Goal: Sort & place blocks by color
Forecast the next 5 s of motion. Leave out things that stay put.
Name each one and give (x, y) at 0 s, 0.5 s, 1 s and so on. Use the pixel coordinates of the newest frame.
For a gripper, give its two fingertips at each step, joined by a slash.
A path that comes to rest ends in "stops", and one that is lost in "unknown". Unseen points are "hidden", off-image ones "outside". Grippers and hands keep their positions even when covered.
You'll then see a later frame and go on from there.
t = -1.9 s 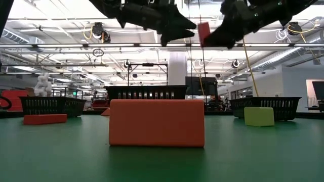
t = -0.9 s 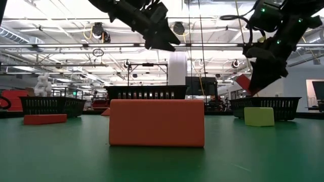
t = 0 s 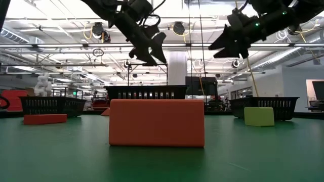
robot's left gripper: (158, 65)/(167, 62) (169, 80)/(179, 76) (168, 98)/(178, 96) (163, 99)/(173, 99) (165, 100)/(176, 99) (167, 100)/(178, 99) (166, 102)/(177, 102) (162, 104)/(172, 105) (165, 104)/(168, 105) (163, 105)/(164, 105) (173, 79)/(175, 78)
robot's right gripper: (209, 48)/(215, 56) (208, 43)/(213, 48) (206, 36)/(212, 41) (206, 34)/(211, 39) (206, 33)/(211, 38) (206, 33)/(211, 38) (206, 33)/(211, 39) (206, 33)/(211, 39) (206, 33)/(211, 38) (207, 38)/(213, 42) (216, 66)/(223, 67)

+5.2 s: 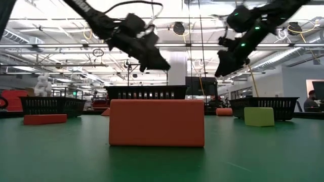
orange cylinder block: (224, 112) (226, 112) (225, 112) (223, 112) (223, 112) (223, 112) (217, 103) (207, 89) (197, 74) (181, 54) (169, 39)
robot's left gripper: (169, 69)/(171, 67) (155, 54)/(155, 48) (156, 51)/(156, 45) (156, 53)/(156, 46) (156, 53)/(156, 47) (156, 53)/(156, 47) (156, 54)/(156, 47) (156, 54)/(156, 47) (157, 50)/(157, 44) (164, 28)/(163, 23) (165, 33)/(166, 26)
robot's right gripper: (216, 75)/(223, 74) (223, 93)/(224, 90) (230, 106)/(229, 102) (226, 111)/(226, 107) (231, 115)/(231, 114) (233, 117)/(232, 115) (234, 118)/(234, 116) (235, 117)/(234, 116) (213, 89)/(213, 88) (178, 54)/(178, 55) (167, 39)/(167, 40)

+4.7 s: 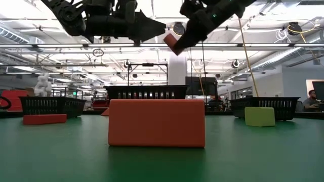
orange cylinder block: (173, 44) (166, 36) (148, 45) (131, 54) (108, 65) (71, 84) hidden hidden hidden hidden hidden
robot's left gripper: (165, 30)/(165, 25) (165, 32)/(166, 25) (166, 32)/(167, 29) (159, 45)/(160, 42) (109, 66)/(113, 64) (70, 87)/(76, 87) (65, 88)/(80, 87) (93, 67)/(103, 65) (107, 90)/(114, 89) (110, 99)/(115, 98) (107, 106)/(110, 107)
robot's right gripper: (175, 49)/(174, 51) (164, 38)/(165, 40) (161, 39)/(162, 41) (164, 49)/(168, 53) (172, 61)/(179, 59) (174, 55)/(181, 54) (175, 51)/(182, 50) (174, 51)/(182, 50) (174, 50)/(181, 49) (177, 56)/(183, 54) (176, 56)/(182, 54)

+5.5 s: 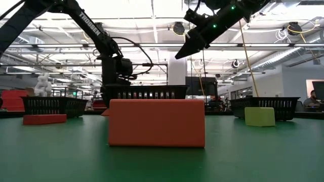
orange triangular block: (108, 112) (108, 112) (107, 113) (98, 98) (87, 77) hidden hidden hidden hidden hidden hidden
robot's left gripper: (110, 111)/(111, 112) (108, 114)/(110, 115) (109, 117)/(110, 117) (102, 100)/(103, 100) (80, 79)/(81, 79) (61, 88)/(62, 88) (53, 84)/(54, 83) (30, 68)/(33, 63) outside outside outside
robot's right gripper: (177, 57)/(183, 55) (179, 59)/(184, 57) (179, 59)/(184, 57) (179, 59)/(184, 57) (182, 50)/(188, 50) (185, 50)/(190, 49) (185, 50)/(191, 50) (187, 52)/(192, 52) (191, 53)/(196, 53) stops

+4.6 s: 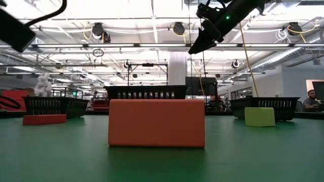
red rectangular block: (45, 119) (45, 119) (45, 119) (45, 119) (45, 119) (45, 119) (45, 119) (45, 119) (48, 118) (55, 116) (65, 114)
robot's left gripper: outside outside outside outside (57, 83)/(61, 83) (60, 87)/(75, 86) (68, 85)/(82, 77) (51, 94)/(66, 89) (40, 121)/(54, 121) (42, 125)/(53, 126) (50, 120)/(57, 122)

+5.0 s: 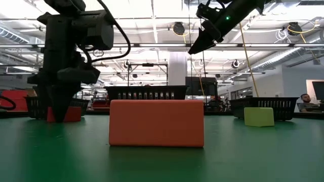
red rectangular block: (64, 114) (86, 106) (140, 62) (162, 39) (174, 24) (189, 36) (223, 66) hidden hidden hidden hidden
robot's left gripper: (50, 121)/(57, 122) (73, 116)/(74, 116) (141, 68)/(143, 67) (165, 47)/(166, 45) (176, 30)/(177, 27) (176, 33)/(179, 25) (161, 35)/(167, 27) (159, 39)/(163, 33) (158, 39)/(163, 34) (158, 39)/(163, 34) (152, 45)/(152, 39)
robot's right gripper: (190, 53)/(195, 53) (190, 52)/(195, 52) (186, 47)/(191, 50) (174, 14)/(176, 29) (175, 15)/(176, 30) (179, 33)/(179, 34) (226, 69)/(226, 69) (244, 80)/(245, 80) (241, 79)/(248, 81) (243, 88)/(249, 89) (235, 71)/(234, 77)

